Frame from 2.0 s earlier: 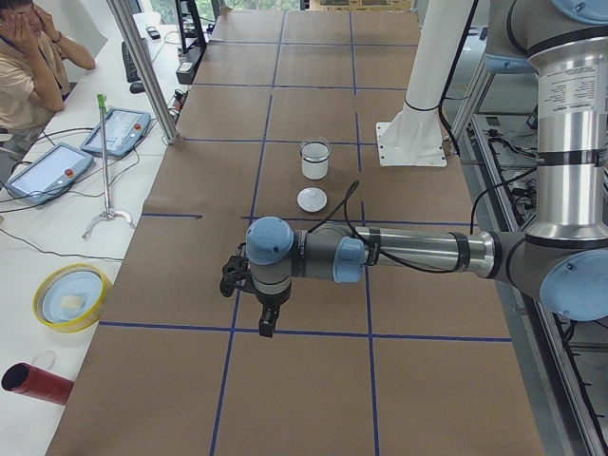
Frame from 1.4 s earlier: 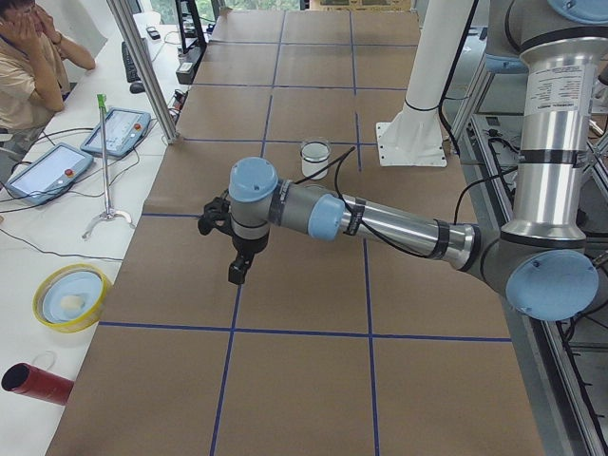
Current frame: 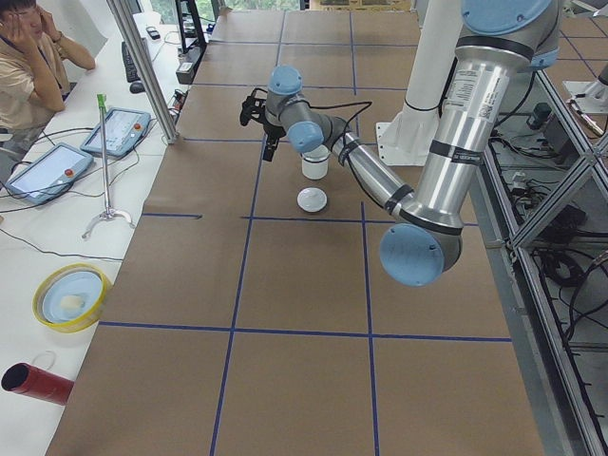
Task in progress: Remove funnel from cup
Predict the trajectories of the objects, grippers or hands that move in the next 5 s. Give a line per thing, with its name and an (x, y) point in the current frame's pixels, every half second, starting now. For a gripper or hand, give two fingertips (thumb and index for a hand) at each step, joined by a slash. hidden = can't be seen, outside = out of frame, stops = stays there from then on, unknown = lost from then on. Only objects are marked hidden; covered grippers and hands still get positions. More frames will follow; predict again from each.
clear glass funnel: (315, 150) (315, 150) (315, 150) (315, 150) (315, 150) (314, 137) (310, 125) (278, 143) (246, 162) (223, 176) (222, 181)
robot's left gripper: (268, 162)/(276, 139) (293, 141)/(295, 123) (308, 139)/(307, 123) (313, 145)/(312, 132) (314, 143)/(314, 138) (316, 135)/(316, 135) (309, 107)/(308, 106) (274, 102)/(274, 101) (237, 133)/(236, 132) (216, 166)/(215, 165) (215, 175)/(212, 170)

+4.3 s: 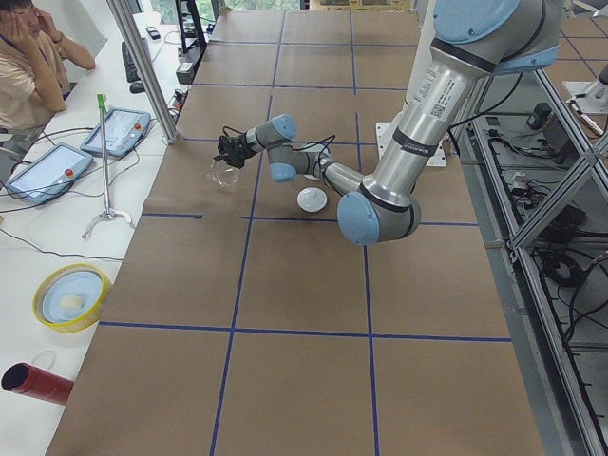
robot's left gripper: (218, 159)/(218, 158) (214, 173)/(214, 172) (219, 178)/(211, 159) (232, 162)/(230, 139) (257, 146)/(263, 125) (277, 166)/(283, 146) (295, 181)/(296, 163) (304, 198)/(305, 180) (308, 203)/(309, 184) (313, 202)/(314, 183) (314, 202)/(315, 188)

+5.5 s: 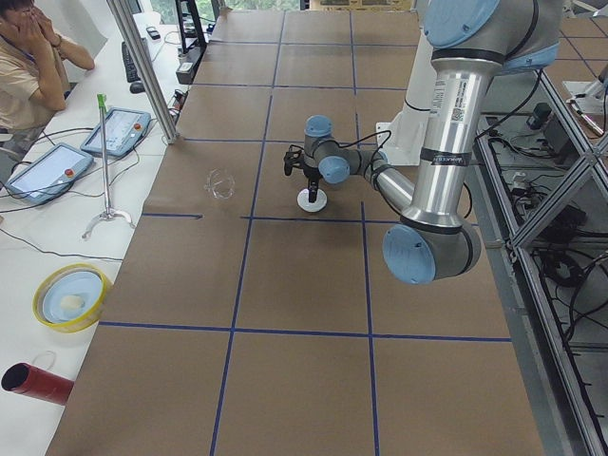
white round lid: (312, 199) (312, 199) (312, 188) (313, 172) (318, 145) (319, 135) (317, 141) (314, 148) stops
human hand on the left: (10, 27)/(22, 14) (15, 27)/(24, 12) (14, 26)/(22, 11) (12, 25)/(19, 11) (12, 25)/(20, 10) (13, 26)/(20, 12) (15, 28)/(21, 16) (16, 30)/(21, 20) (24, 30)/(28, 21) (32, 30)/(36, 22) (37, 31)/(41, 23)
human hand on the right: (36, 19)/(31, 9) (37, 21)/(32, 10) (37, 19)/(33, 7) (37, 17)/(34, 5) (38, 17)/(36, 4) (39, 17)/(37, 4) (40, 17)/(38, 6) (41, 16)/(39, 7) (41, 20)/(39, 11) (42, 24)/(38, 16) (43, 26)/(39, 19)
robot's left gripper: (312, 203)/(313, 188) (312, 201)/(313, 190) (312, 195)/(312, 188) (315, 168)/(315, 161) (320, 132)/(319, 125) (314, 133)/(312, 127) (313, 143)/(312, 137) (315, 146)/(314, 140) stops

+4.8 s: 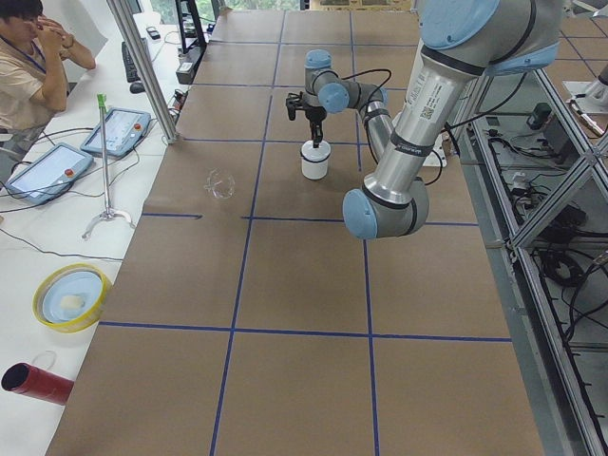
human hand on the left: (36, 30)/(40, 23) (38, 31)/(42, 24) (41, 32)/(44, 24) (37, 34)/(37, 28) (30, 37)/(26, 31) (31, 36)/(27, 29) (32, 36)/(27, 29) (32, 36)/(27, 29) (34, 37)/(31, 29) (37, 38)/(38, 28) (36, 37)/(37, 27)
robot's left gripper: (317, 148)/(315, 142) (317, 148)/(315, 142) (316, 150)/(315, 144) (317, 152)/(315, 141) (302, 147)/(304, 130) (261, 173)/(273, 155) (226, 245)/(245, 222) (244, 311)/(257, 278) (265, 333)/(273, 297) (278, 334)/(284, 298) (273, 331)/(280, 294)

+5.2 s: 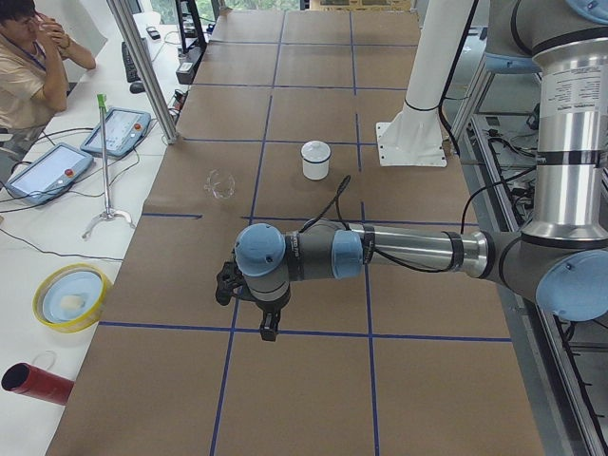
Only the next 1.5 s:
human hand on the left: (36, 36)/(37, 27) (33, 36)/(31, 28) (30, 37)/(25, 30) (29, 37)/(22, 30)

